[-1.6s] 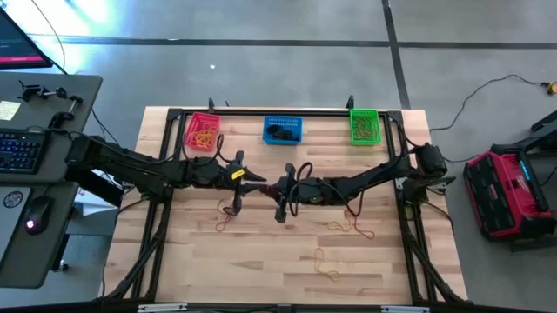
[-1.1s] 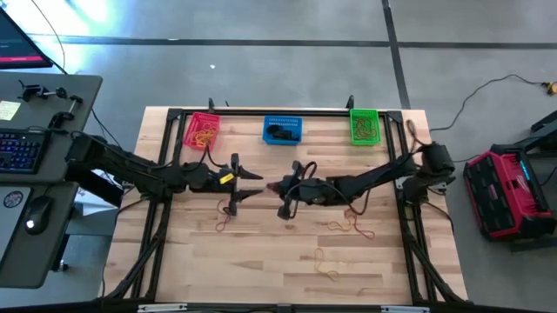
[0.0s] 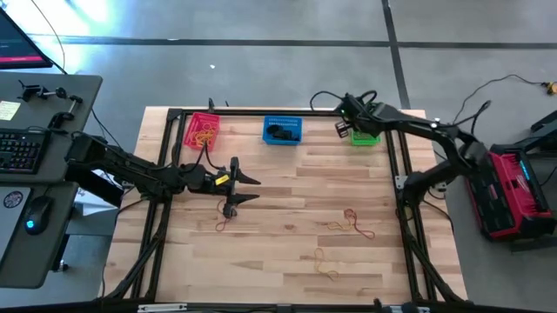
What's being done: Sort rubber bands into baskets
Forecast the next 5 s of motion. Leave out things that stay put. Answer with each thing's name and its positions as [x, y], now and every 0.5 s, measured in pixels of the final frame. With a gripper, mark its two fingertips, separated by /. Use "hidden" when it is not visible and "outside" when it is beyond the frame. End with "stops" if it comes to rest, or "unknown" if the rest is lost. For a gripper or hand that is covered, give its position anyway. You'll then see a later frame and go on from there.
robot's right gripper: [358, 120]/[358, 120] [362, 125]/[362, 125] [362, 128]/[362, 128] [359, 128]/[368, 126] [354, 119]/[357, 117] [336, 142]/[336, 142] [337, 204]/[337, 203] [346, 233]/[346, 222] [348, 232]/[348, 227] stops

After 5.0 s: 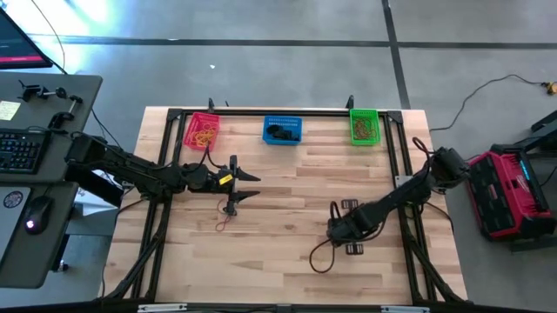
yellow rubber band: hidden hidden hidden [287, 192] [280, 190] [277, 190] [276, 190] [272, 187] [253, 170] [238, 156] hidden
robot's left gripper: [261, 181]/[260, 192] [261, 183]/[260, 195] [261, 188]/[259, 199] [261, 187]/[259, 199] [265, 187]/[264, 201] [280, 189]/[279, 204] [281, 194]/[281, 198] [279, 193]/[279, 194] [265, 182]/[265, 182] [233, 151]/[233, 151] [206, 132]/[206, 132]
robot's right gripper: [346, 230]/[346, 229] [312, 223]/[312, 223] [292, 205]/[292, 205] [286, 195]/[286, 195] [277, 191]/[277, 191] [275, 192]/[275, 192] [274, 193]/[274, 193] [274, 194]/[274, 193] [273, 197]/[277, 187] stops

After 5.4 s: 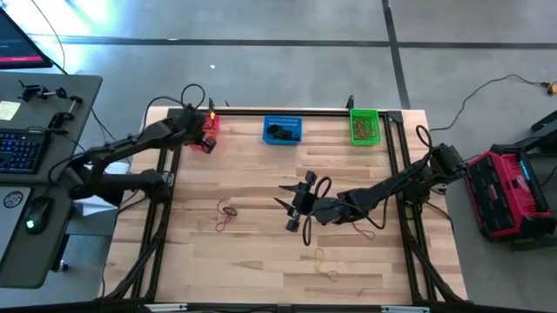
robot's left gripper: [201, 133]/[201, 133] [205, 134]/[206, 136] [204, 135]/[209, 139] [204, 133]/[207, 136] [225, 141]/[225, 141] [244, 169]/[244, 169] [246, 179]/[246, 179] stops
robot's right gripper: [275, 197]/[279, 187] [276, 197]/[280, 187] [276, 196]/[280, 186] [277, 192]/[278, 190] [290, 217]/[290, 217] [333, 229]/[334, 225] [351, 225]/[354, 220] [350, 224]/[353, 221] [340, 221]/[341, 221] [328, 205]/[328, 205] [340, 221]/[342, 217]

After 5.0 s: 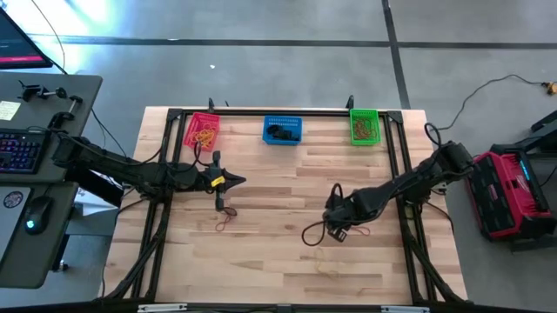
robot's right gripper: [340, 221]/[342, 217] [343, 224]/[346, 221] [343, 223]/[343, 222] [331, 204]/[331, 204] [339, 149]/[339, 149] [354, 118]/[354, 118] [359, 122]/[359, 122] [365, 121]/[365, 121] [362, 128]/[362, 128] [361, 128]/[367, 127] [355, 125]/[355, 125]

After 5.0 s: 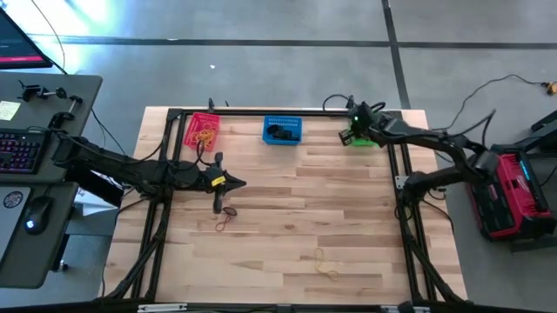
black rubber band: [230, 211] [230, 211] [230, 211] [230, 211] hidden hidden hidden hidden [255, 219] stops
robot's left gripper: [246, 183]/[246, 183] [239, 202]/[238, 202] [230, 216]/[229, 219] [226, 219]/[226, 225] [234, 210]/[234, 217] [235, 212]/[234, 217] [235, 213]/[235, 216] [247, 214]/[247, 214] [249, 214]/[249, 217] [253, 214]/[251, 222] [257, 213]/[255, 221]
robot's right gripper: [355, 125]/[355, 125] [330, 148]/[330, 148] [326, 169]/[326, 169] [326, 171]/[326, 171] stops

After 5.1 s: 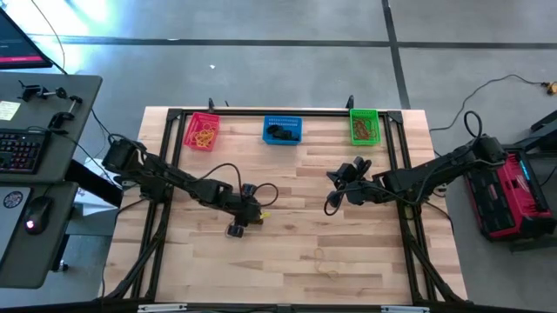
black rubber band: [256, 220] [263, 198] [270, 176] [276, 153] [279, 131] stops
robot's left gripper: [257, 212]/[254, 220] [256, 214]/[254, 220] [261, 203]/[261, 203] [272, 150]/[272, 150] [274, 132]/[274, 132] [272, 128]/[272, 128] [276, 125]/[276, 132] [276, 133]/[277, 140] [270, 159]/[271, 167] [269, 185]/[268, 192] [265, 200]/[265, 205]
robot's right gripper: [327, 174]/[327, 174] [327, 174]/[327, 174] [327, 174]/[327, 174] [326, 174]/[326, 174] [326, 174]/[326, 174] [326, 174]/[326, 174] [323, 176]/[323, 176] [314, 180]/[314, 180] [308, 204]/[310, 200] [317, 245]/[320, 238] [320, 272]/[323, 262]

